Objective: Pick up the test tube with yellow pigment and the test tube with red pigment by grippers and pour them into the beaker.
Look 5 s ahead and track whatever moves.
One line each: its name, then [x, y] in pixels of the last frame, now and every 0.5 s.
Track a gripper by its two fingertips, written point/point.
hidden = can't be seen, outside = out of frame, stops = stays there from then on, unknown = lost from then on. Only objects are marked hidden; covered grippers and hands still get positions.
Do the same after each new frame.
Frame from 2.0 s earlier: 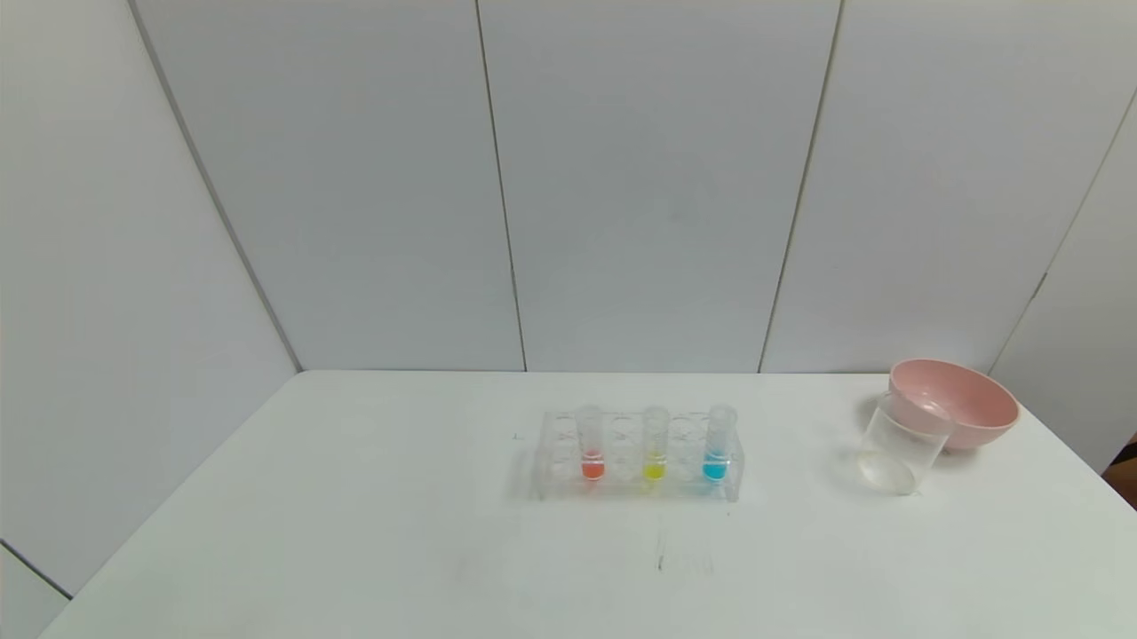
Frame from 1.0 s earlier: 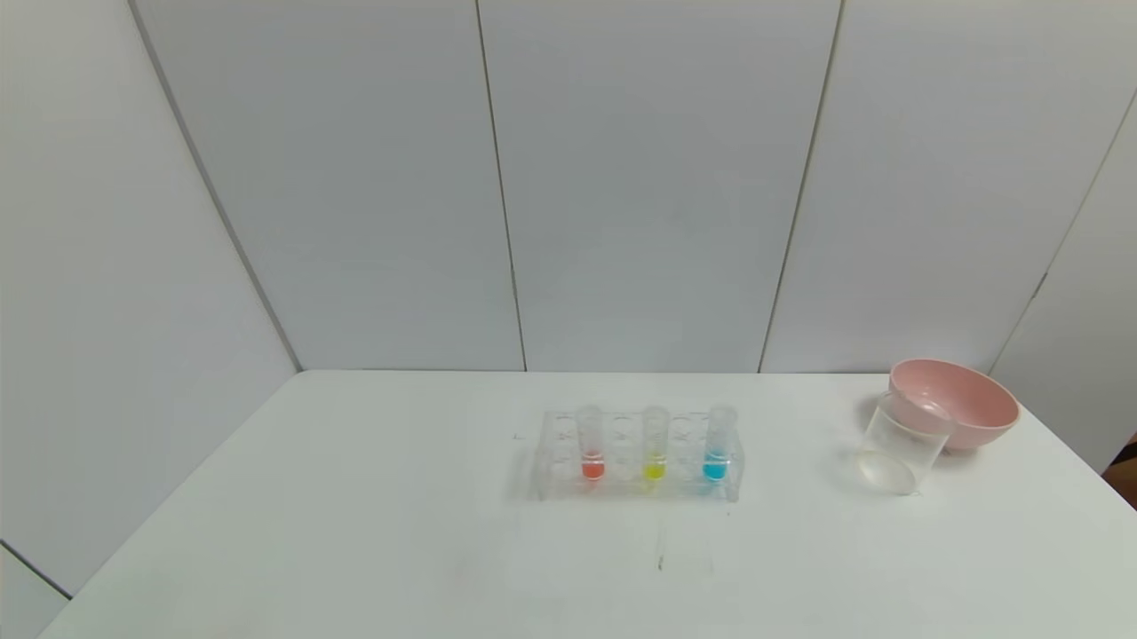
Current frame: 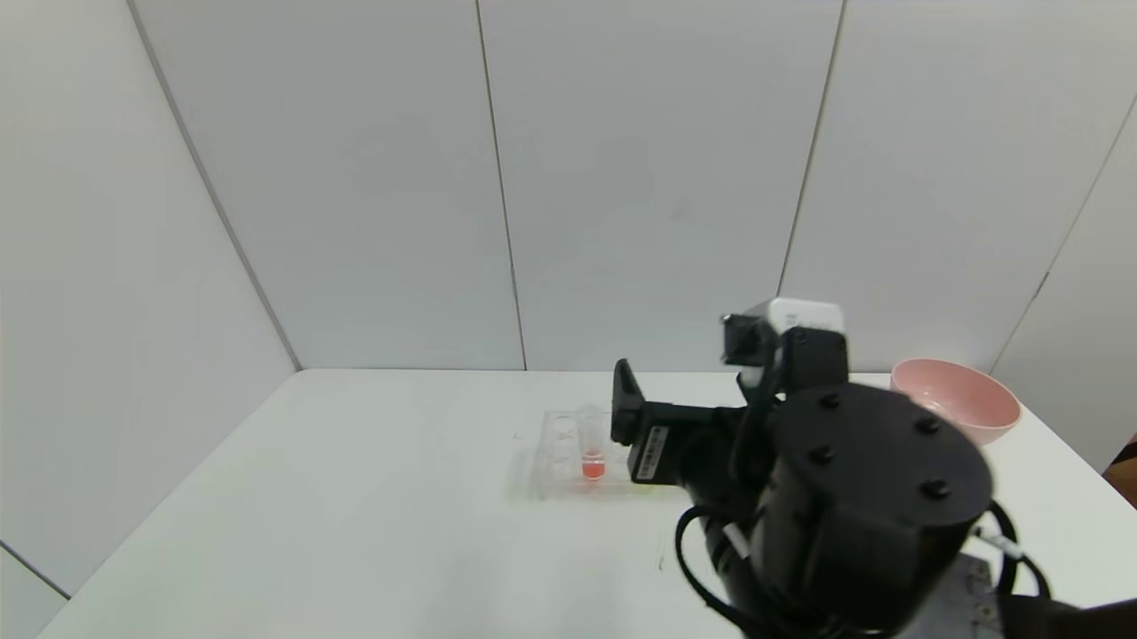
test tube with red pigment: [592, 444] [592, 444] hidden hidden hidden hidden hidden [883, 286] [953, 289] [1054, 296] [1036, 311]
robot's right gripper: [626, 369]/[739, 380] [551, 423]/[650, 425] [556, 424]/[640, 426] [555, 425]/[634, 425] [582, 430]/[609, 430] [584, 418]/[605, 417] [583, 343]/[607, 342] [748, 275]/[773, 277] [973, 282]/[1000, 284] [1046, 290]/[1073, 279] [1024, 318]/[1046, 301]

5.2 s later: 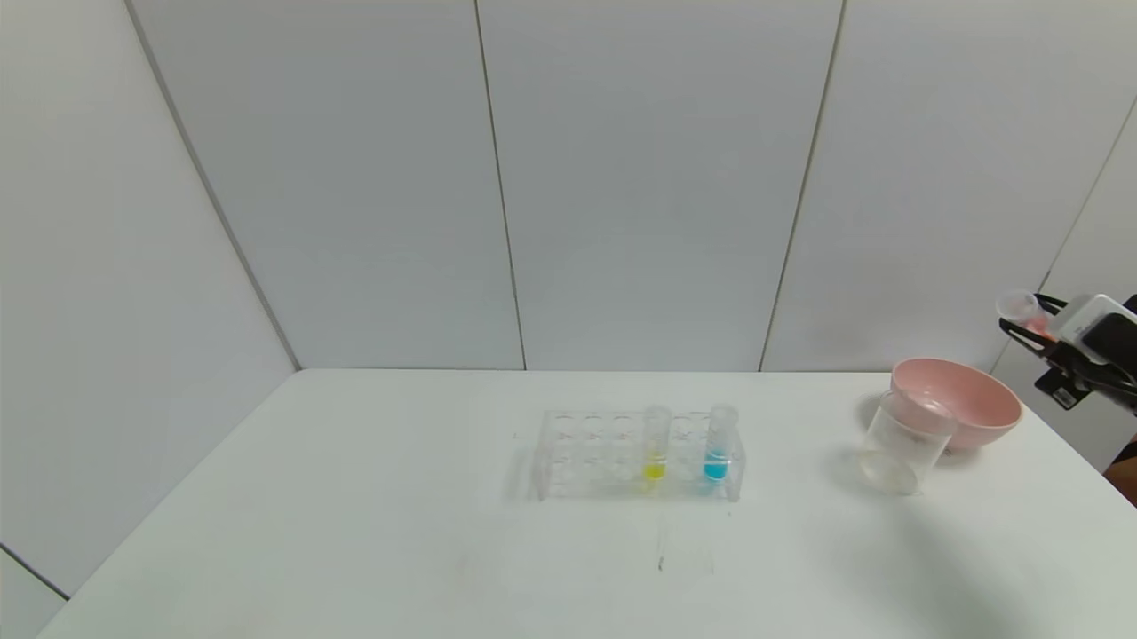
test tube with red pigment: [1029, 318] [1019, 330] [1007, 343] [994, 346] [993, 345] [993, 340] [993, 334] [988, 316] [979, 305] [976, 359] [955, 397]
robot's right gripper: [1013, 324]/[1033, 305] [1003, 347]/[1019, 327] [1000, 351]/[1011, 331] [983, 354]/[992, 334] [983, 354]/[991, 334] [987, 354]/[993, 335] [987, 355]/[992, 335] [969, 304]/[985, 285] [962, 306]/[985, 303] [965, 345]/[987, 344] [950, 346]/[1004, 346]

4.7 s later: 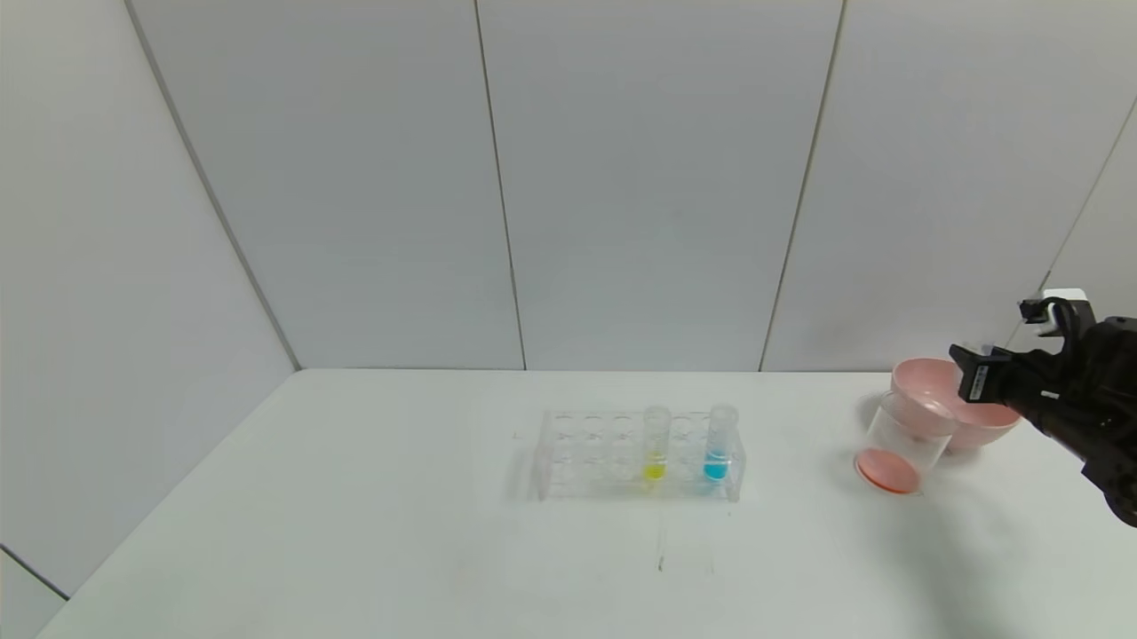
test tube with red pigment: [973, 373] [945, 409] stops
robot's right gripper: [959, 352]/[988, 352] [952, 327]/[1015, 327] [915, 256]/[988, 269] [825, 378]/[925, 389] [702, 515]/[810, 499] [645, 481]/[740, 476] [626, 453]/[711, 449] [622, 448]/[693, 443] [645, 442]/[665, 441] [647, 421]/[668, 420] [651, 356]/[673, 356]

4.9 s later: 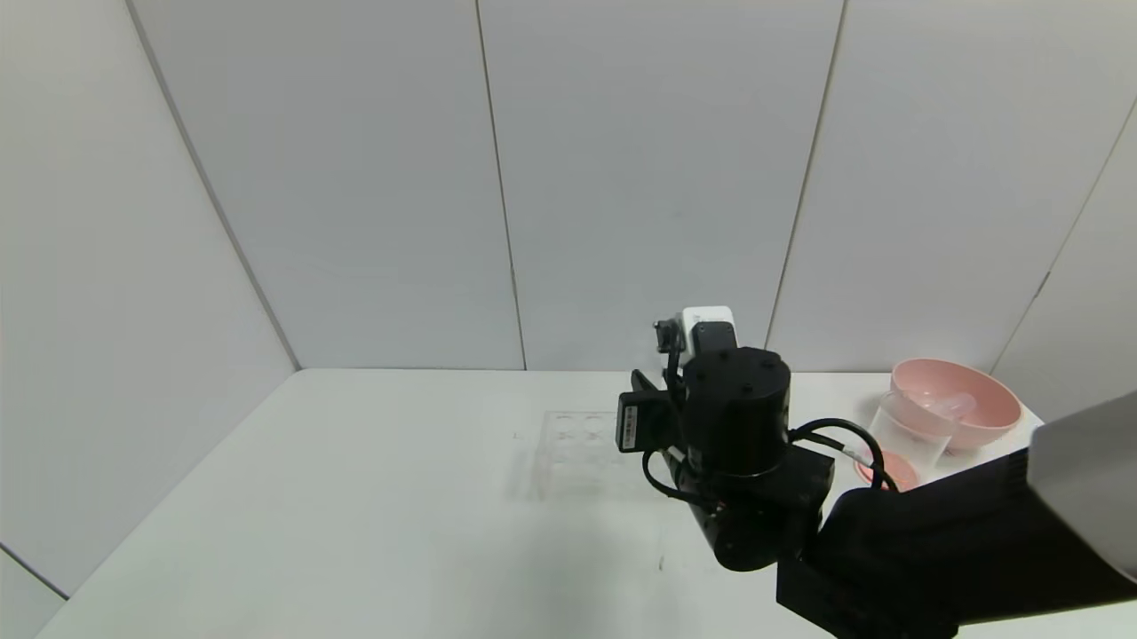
test tube with yellow pigment: hidden hidden [943, 273] [1029, 330] [1023, 350] [1008, 359] [1002, 365] [992, 366] [992, 364] [994, 360] [987, 348]
robot's right gripper: [644, 377]/[666, 376] [741, 310]/[765, 310] [938, 273]/[963, 270] [1031, 341]/[1055, 329] [1024, 363]/[1043, 346] [1006, 374]/[1021, 355] [1004, 378]/[1014, 359] [992, 379]/[999, 359] stops

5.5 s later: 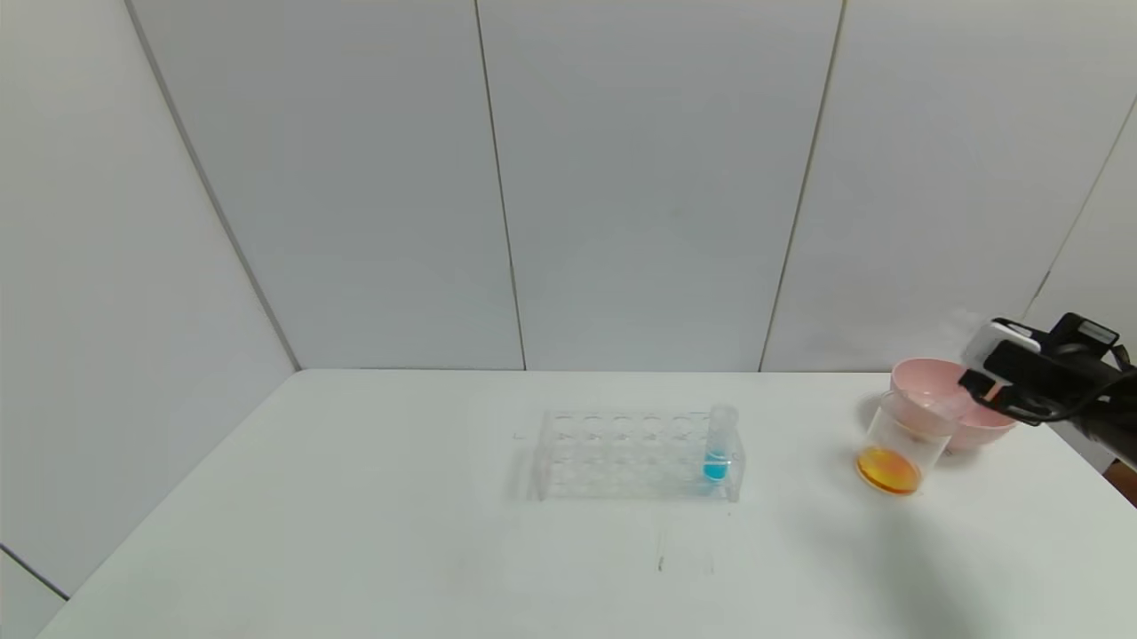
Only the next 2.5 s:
test tube with yellow pigment: [981, 337] [961, 367] [942, 398] stops
robot's right gripper: [985, 348]/[999, 330] [976, 334]/[998, 329] [955, 345]/[1012, 340] [1027, 248]/[1117, 248] outside outside

